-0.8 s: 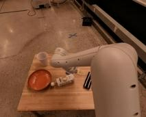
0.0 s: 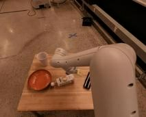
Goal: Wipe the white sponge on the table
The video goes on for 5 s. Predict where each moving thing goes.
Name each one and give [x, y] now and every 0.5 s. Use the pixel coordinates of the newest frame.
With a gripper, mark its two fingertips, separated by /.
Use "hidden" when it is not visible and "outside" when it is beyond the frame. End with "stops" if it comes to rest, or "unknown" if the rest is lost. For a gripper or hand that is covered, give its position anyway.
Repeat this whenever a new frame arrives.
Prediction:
robot's right gripper: [81, 75]/[74, 74] [81, 78]/[73, 76] [82, 73]/[70, 72] [82, 68]/[69, 66] [81, 68]/[68, 64] [79, 69]/[67, 66] [77, 70]/[65, 67] [75, 71]/[70, 69] stops

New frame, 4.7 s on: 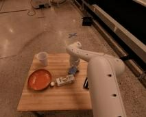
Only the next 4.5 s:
robot's right gripper: [75, 70]/[71, 68] [74, 70]/[70, 68] [75, 69]/[70, 67] [76, 69]/[71, 67] [74, 69]/[70, 67] [73, 71]/[68, 69] [75, 71]/[70, 69] [75, 72]/[70, 70] [76, 71]/[71, 69] [78, 71]/[73, 69]

